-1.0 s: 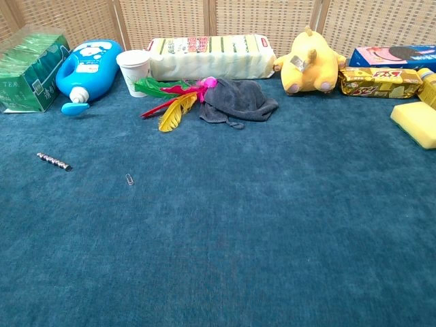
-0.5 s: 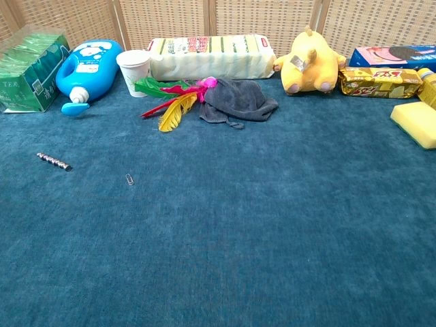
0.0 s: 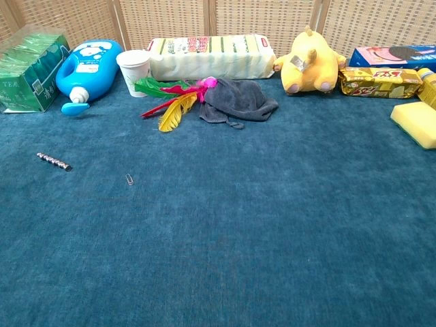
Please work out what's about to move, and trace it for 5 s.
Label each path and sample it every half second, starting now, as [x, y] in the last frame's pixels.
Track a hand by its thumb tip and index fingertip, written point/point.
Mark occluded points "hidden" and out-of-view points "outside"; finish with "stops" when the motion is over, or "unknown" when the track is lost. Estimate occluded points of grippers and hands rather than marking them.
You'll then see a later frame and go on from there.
left robot hand: outside [11, 159]/[27, 136] [28, 153]/[40, 136] [37, 154]/[47, 140] [39, 158]/[49, 145] [40, 160]/[50, 147] [39, 160]/[46, 150] [39, 160]/[43, 152] [41, 160]/[48, 151] stops

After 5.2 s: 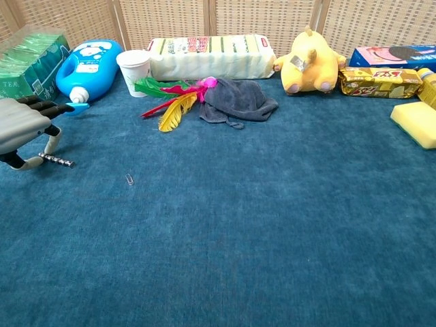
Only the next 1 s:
silver magnetic bead rod: [57, 160] [54, 150] [58, 121]
left robot hand: [42, 159]/[47, 153] [36, 144]/[41, 140] [39, 112]/[45, 106]

